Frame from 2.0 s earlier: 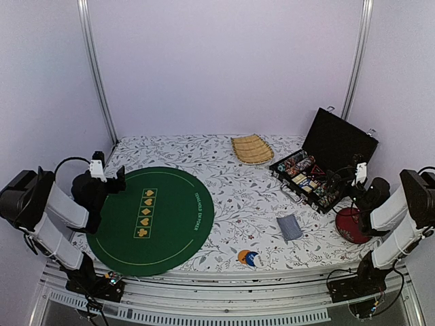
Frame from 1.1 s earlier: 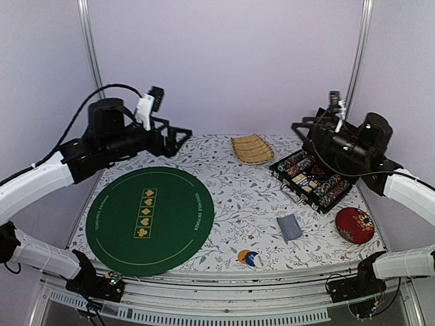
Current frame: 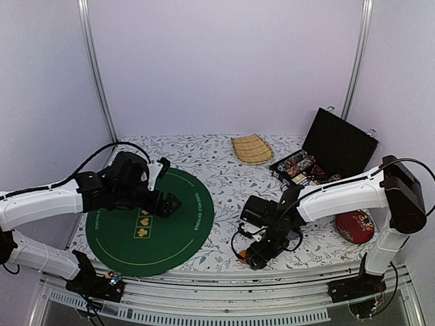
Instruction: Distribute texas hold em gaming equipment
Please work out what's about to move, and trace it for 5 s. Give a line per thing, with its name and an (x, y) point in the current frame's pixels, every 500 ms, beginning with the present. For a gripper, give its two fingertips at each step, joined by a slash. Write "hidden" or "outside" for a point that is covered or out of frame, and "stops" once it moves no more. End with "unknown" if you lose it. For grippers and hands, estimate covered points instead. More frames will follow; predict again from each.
white dealer button: hidden hidden hidden hidden (221, 210) (209, 203) (204, 203) (185, 202) (188, 210) stops
robot's left gripper: (158, 194)/(181, 204) (158, 194)/(180, 204) (159, 194)/(181, 204) (164, 194)/(183, 202) (191, 192)/(200, 196) (207, 201)/(211, 202) (199, 198)/(200, 198) (185, 201)/(185, 201) (180, 204)/(191, 199) (158, 184)/(177, 180) (155, 187)/(175, 184)
robot's right gripper: (252, 269)/(267, 257) (255, 270)/(268, 258) (258, 268)/(267, 259) (253, 253)/(262, 243) (212, 213)/(220, 201) (205, 211)/(212, 198) (206, 213)/(217, 194) (237, 198)/(255, 185) (242, 247)/(261, 231) (245, 266)/(259, 250) (249, 270)/(260, 256)

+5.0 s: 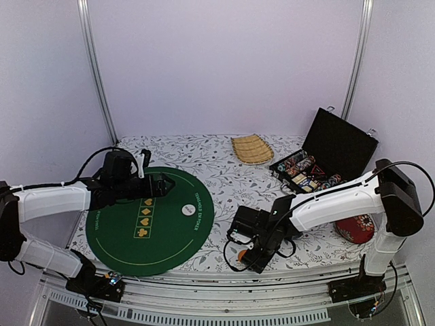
blue small blind button: hidden hidden (237, 226) (224, 218) (217, 216) (161, 203) (115, 212) (97, 224) (97, 227) stops
robot's left gripper: (155, 187)/(175, 184) (154, 185)/(174, 183) (172, 192)/(189, 193) (207, 205)/(217, 209) (217, 211)/(217, 212) (172, 197)/(173, 197) (102, 219)/(102, 218) (93, 223)/(93, 222) (75, 225)/(82, 200) (111, 170)/(130, 157) (117, 164)/(137, 154)
robot's right gripper: (249, 270)/(260, 256) (250, 267)/(258, 256) (241, 246)/(249, 235) (217, 223)/(226, 210) (214, 222)/(223, 209) (213, 221)/(229, 198) (229, 198)/(244, 178) (233, 192)/(248, 176) (233, 195)/(248, 178) (225, 258)/(241, 238) (236, 261)/(252, 247)

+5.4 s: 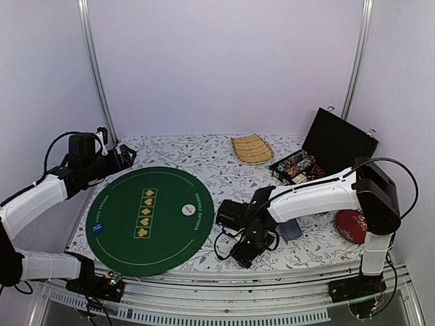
orange big blind button: hidden hidden hidden hidden (157, 275) (214, 275) (235, 276) (237, 276) (235, 277) (223, 221) (213, 203)
robot's left gripper: (115, 163)/(136, 153) (116, 163)/(136, 153) (117, 163)/(137, 154) (152, 181)/(169, 177) (192, 209)/(202, 207) (190, 203)/(201, 202) (177, 195)/(189, 197) (179, 198)/(192, 204) (178, 198)/(191, 204) (184, 188)/(190, 202) (203, 202)/(203, 211)
robot's right gripper: (241, 267)/(257, 251) (240, 265)/(249, 255) (236, 261)/(245, 252) (229, 252)/(238, 244) (220, 236)/(227, 230) (208, 230)/(216, 222) (223, 250)/(230, 241) (233, 279)/(237, 271) (235, 279)/(236, 278) (227, 217)/(227, 216) (215, 206)/(215, 205)

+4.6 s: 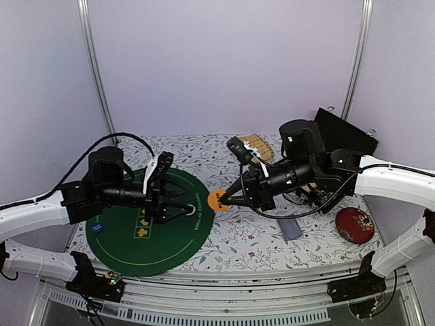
orange big blind button: (218, 200) (211, 204) (195, 174) (163, 172) (128, 176) stops
robot's left gripper: (191, 192)/(193, 209) (205, 203)/(205, 210) (203, 192)/(204, 192) (129, 175)/(130, 175) (127, 178)/(127, 178) (122, 182)/(126, 175) (101, 159)/(117, 144) (119, 166)/(139, 158) (119, 165)/(140, 159) (119, 164)/(139, 158) (115, 165)/(135, 160)
robot's right gripper: (221, 202)/(221, 201) (214, 206)/(214, 205) (212, 205)/(217, 187) (224, 189)/(238, 174) (226, 191)/(240, 175) (229, 190)/(245, 174) (262, 190)/(286, 181) (278, 235)/(302, 228) (279, 240)/(301, 232) (269, 241)/(282, 233) (235, 258)/(240, 245)

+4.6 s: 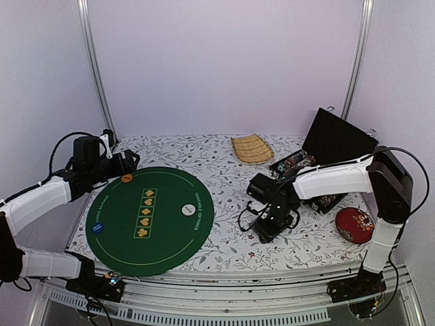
blue-backed playing card: hidden hidden hidden (229, 245) (227, 245) (223, 245) (224, 244) (218, 233) (188, 208) (164, 203) (160, 203)
robot's left gripper: (118, 164)/(139, 157) (114, 165)/(135, 160) (157, 197)/(177, 198) (199, 235)/(214, 240) (216, 239)/(225, 242) (211, 239)/(217, 241) (215, 240)/(215, 240) (212, 231)/(212, 231) (170, 197)/(170, 197) (153, 201)/(153, 201) (143, 199)/(143, 199)
robot's right gripper: (261, 243)/(273, 233) (234, 259)/(240, 245) (234, 264)/(242, 239) (241, 266)/(251, 242) (237, 262)/(248, 238) (237, 262)/(247, 238) (237, 262)/(247, 237) (241, 260)/(250, 235) (236, 238)/(247, 213) (236, 236)/(247, 210) (236, 235)/(246, 209)

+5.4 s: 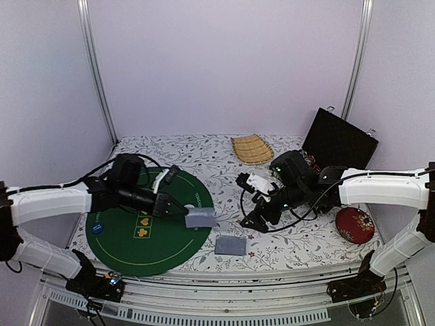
blue-backed playing card: (200, 217) (227, 240) (230, 244) stops
small stack of poker chips: hidden (282, 167) (282, 167) (282, 167) (282, 167) (282, 167) (282, 167) (282, 167) (282, 166) (258, 161) (224, 194)
robot's left gripper: (188, 213)/(188, 213) (218, 230)/(218, 230) (218, 235)/(220, 236) (208, 216)/(221, 221) (187, 193)/(206, 199) (184, 193)/(203, 200) (184, 194)/(202, 200) (184, 194)/(202, 200) (183, 192)/(201, 199) (188, 162)/(203, 186) (214, 186)/(221, 211)
robot's right gripper: (241, 225)/(252, 202) (249, 220)/(263, 201) (254, 215)/(269, 196) (265, 191)/(283, 176) (284, 154)/(300, 148) (282, 170)/(296, 163) (284, 174)/(295, 168) (287, 174)/(294, 170) (285, 171)/(293, 168) (265, 147)/(272, 147) (216, 194)/(221, 197)

